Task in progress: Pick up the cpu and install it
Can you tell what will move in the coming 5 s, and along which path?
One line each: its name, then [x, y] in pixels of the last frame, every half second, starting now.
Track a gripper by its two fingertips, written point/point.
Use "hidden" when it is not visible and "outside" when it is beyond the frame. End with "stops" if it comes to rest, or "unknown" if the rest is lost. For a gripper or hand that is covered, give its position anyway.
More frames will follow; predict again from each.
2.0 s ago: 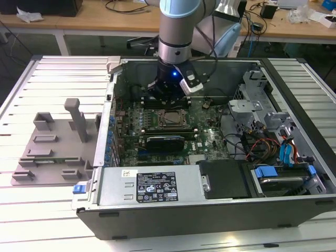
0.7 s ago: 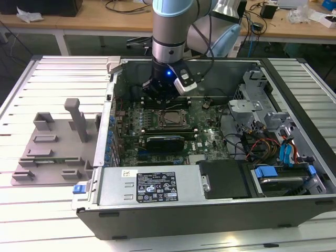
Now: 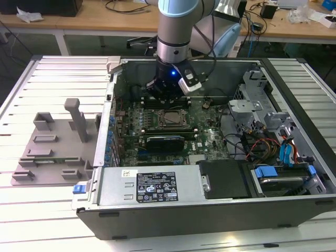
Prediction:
gripper: [166, 108]/[166, 108] [169, 108]/[169, 108] [172, 108]/[171, 108] [175, 108]/[174, 108] [175, 109]/[175, 109] [176, 110]/[176, 110] [176, 110]/[176, 110] [177, 110]/[177, 110] [177, 109]/[177, 109] [178, 108]/[177, 108] [178, 111]/[178, 111]

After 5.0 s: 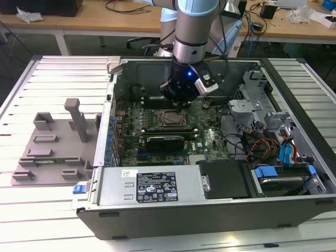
gripper: [178, 111]/[178, 111] [179, 115]/[178, 115] [179, 113]/[179, 113] [180, 106]/[180, 106] [181, 105]/[180, 105] [181, 105]/[180, 105] [181, 104]/[180, 104] [181, 105]/[180, 105] [182, 112]/[182, 112] [181, 113]/[181, 113] [178, 116]/[178, 116]

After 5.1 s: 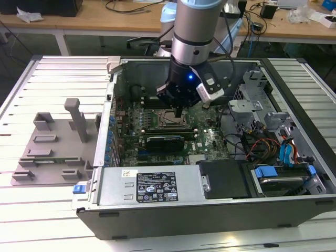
gripper: [177, 116]/[177, 116] [175, 117]/[174, 117] [173, 120]/[173, 120] [168, 123]/[168, 123] [164, 126]/[163, 126] [161, 128]/[161, 128] [159, 127]/[158, 127] [158, 128]/[157, 128] [157, 126]/[157, 126] [158, 121]/[158, 121] [158, 115]/[158, 115]

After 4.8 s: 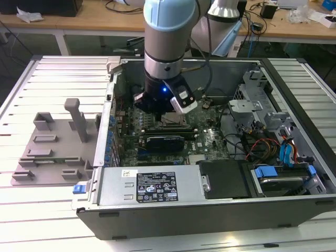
gripper: [158, 118]/[158, 118] [158, 113]/[158, 113] [159, 113]/[158, 113] [170, 113]/[170, 113] [171, 116]/[170, 116] [171, 119]/[171, 119] [170, 120]/[170, 120] [163, 121]/[162, 121] [161, 125]/[161, 125] [161, 127]/[161, 127] [161, 129]/[161, 129]

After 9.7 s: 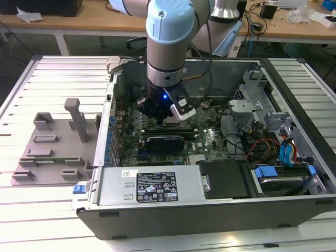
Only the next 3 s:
gripper: [160, 123]/[160, 123] [165, 121]/[165, 121] [170, 120]/[169, 120] [173, 119]/[173, 119] [173, 118]/[173, 118] [174, 113]/[174, 113] [175, 108]/[175, 108]

